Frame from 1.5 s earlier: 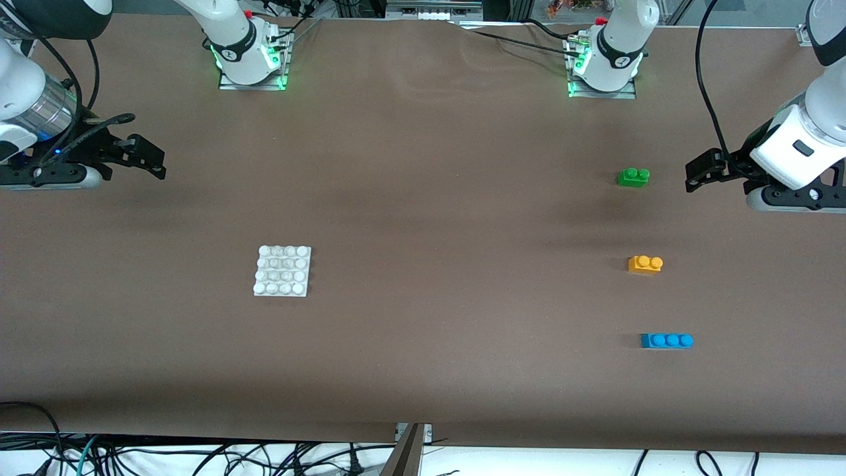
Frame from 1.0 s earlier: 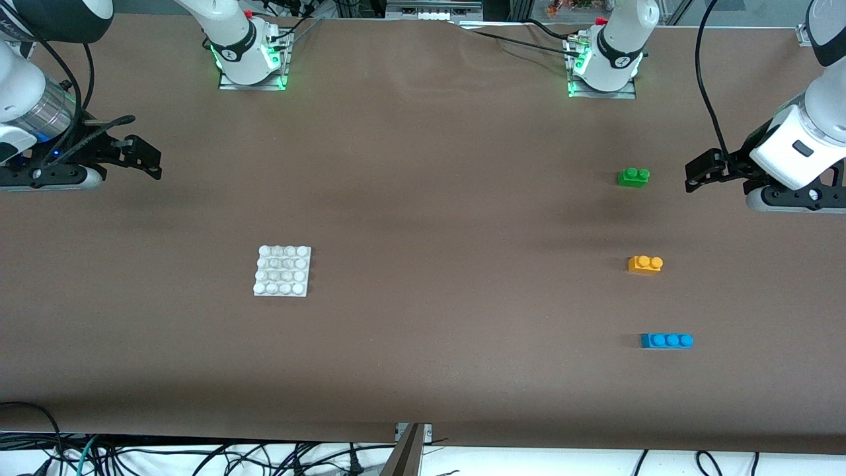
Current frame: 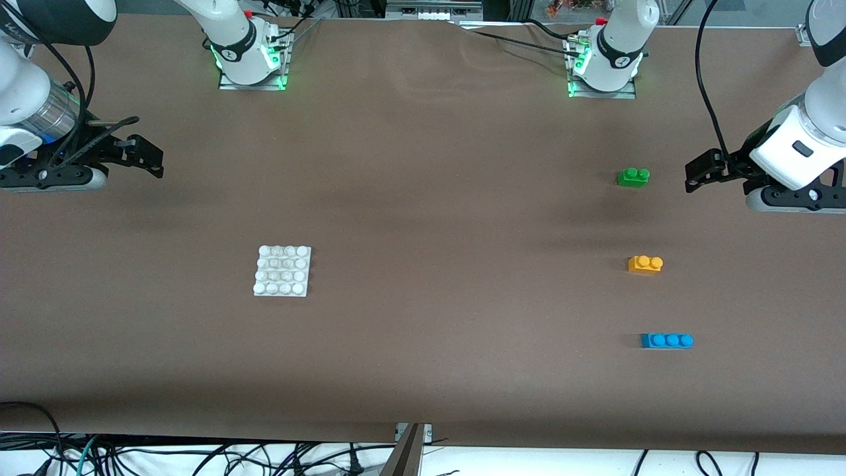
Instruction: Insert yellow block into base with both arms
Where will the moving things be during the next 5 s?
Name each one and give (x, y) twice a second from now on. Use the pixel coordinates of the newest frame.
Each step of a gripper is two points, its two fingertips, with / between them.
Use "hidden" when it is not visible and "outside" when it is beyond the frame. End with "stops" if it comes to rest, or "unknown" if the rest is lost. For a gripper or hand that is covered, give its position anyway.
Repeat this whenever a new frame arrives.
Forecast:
robot's right gripper: (109, 175)/(159, 174) (115, 173)/(164, 169) (120, 165)/(170, 161) (122, 163)/(171, 158) (168, 201)/(212, 199) (225, 244)/(260, 247) (242, 258)/(274, 262) (249, 260)/(278, 264) (250, 267)/(279, 271) (256, 271)/(279, 274) (269, 274)/(291, 277)

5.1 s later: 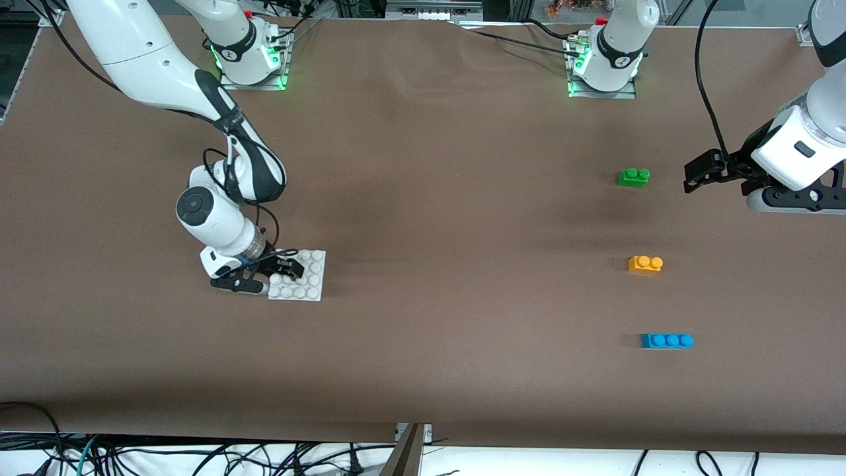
white studded base plate: (297, 275) (335, 271) (374, 267) (416, 260) (445, 250) (457, 242) stops
robot's left gripper: (687, 188)/(739, 189) (687, 188)/(739, 189) (686, 188)/(739, 189) (686, 188)/(739, 189) (686, 188)/(739, 189) (686, 188)/(739, 189) (686, 188)/(739, 190) (686, 189)/(739, 190) (679, 200)/(729, 201) (681, 229)/(728, 228) (670, 236)/(715, 235)
robot's right gripper: (272, 275)/(295, 278) (311, 273)/(334, 275) (349, 268)/(372, 268) (393, 262)/(416, 261) (425, 245)/(449, 243) (432, 243)/(456, 239) (434, 246)/(459, 241) (395, 267)/(430, 267) (236, 251)/(282, 254) (113, 185)/(164, 186) (135, 201)/(183, 201)

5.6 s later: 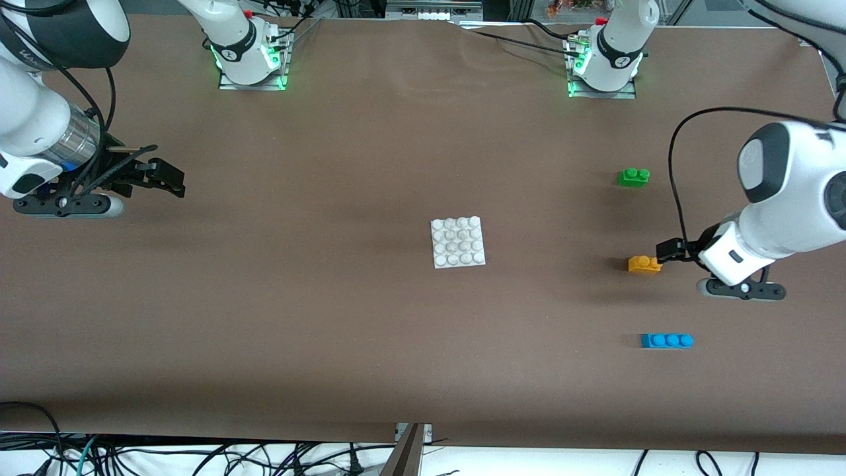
yellow block: (645, 264) (645, 264) (645, 264) (645, 264) (645, 264) (645, 264) (645, 264) (648, 268) (630, 270) (561, 251) hidden
robot's left gripper: (658, 259)/(701, 263) (635, 257)/(673, 261) (637, 254)/(674, 261) (632, 259)/(667, 267) (628, 258)/(662, 267) (629, 257)/(663, 266) (634, 258)/(658, 264) (636, 260)/(660, 266) (628, 261)/(653, 269) (549, 245)/(575, 252) (481, 215)/(507, 219)
robot's right gripper: (133, 192)/(181, 192) (131, 185)/(180, 185) (131, 184)/(179, 184) (131, 184)/(180, 184) (131, 184)/(180, 184) (136, 179)/(186, 178) (134, 179)/(183, 178) (139, 178)/(189, 176) (143, 171)/(192, 169) stops

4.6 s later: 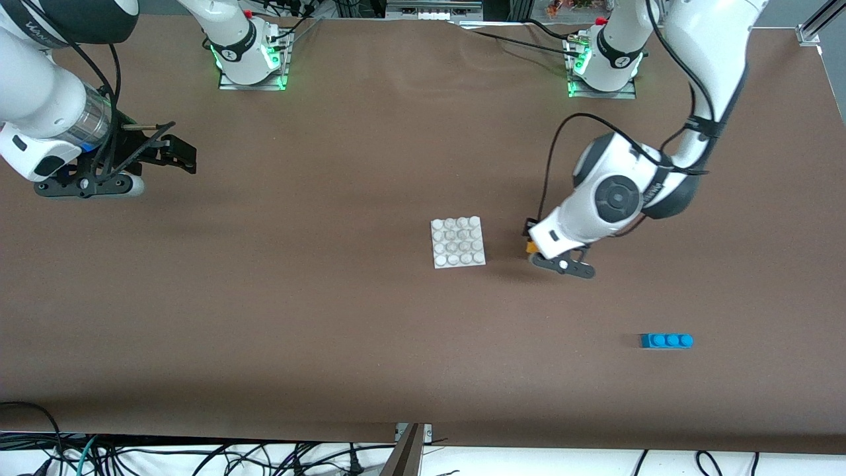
yellow block: (542, 246) hidden hidden hidden hidden hidden (459, 233) stops
robot's left gripper: (530, 237)/(556, 244) (469, 210)/(495, 214) (454, 222)/(479, 225) (449, 225)/(474, 228) (449, 226)/(474, 228) (445, 228)/(470, 229) (441, 227)/(465, 228) (446, 233)/(470, 233) (444, 230)/(469, 230) stops

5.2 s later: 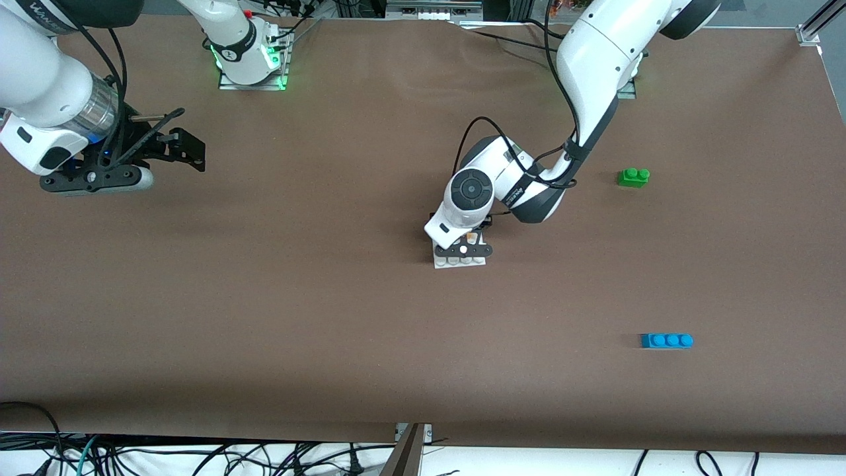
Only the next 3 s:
robot's left gripper: (445, 226)/(469, 226) (441, 225)/(473, 225) (440, 226)/(474, 226) (466, 231)/(507, 229) (549, 219)/(599, 217) (665, 218)/(717, 215) (695, 209)/(745, 208)

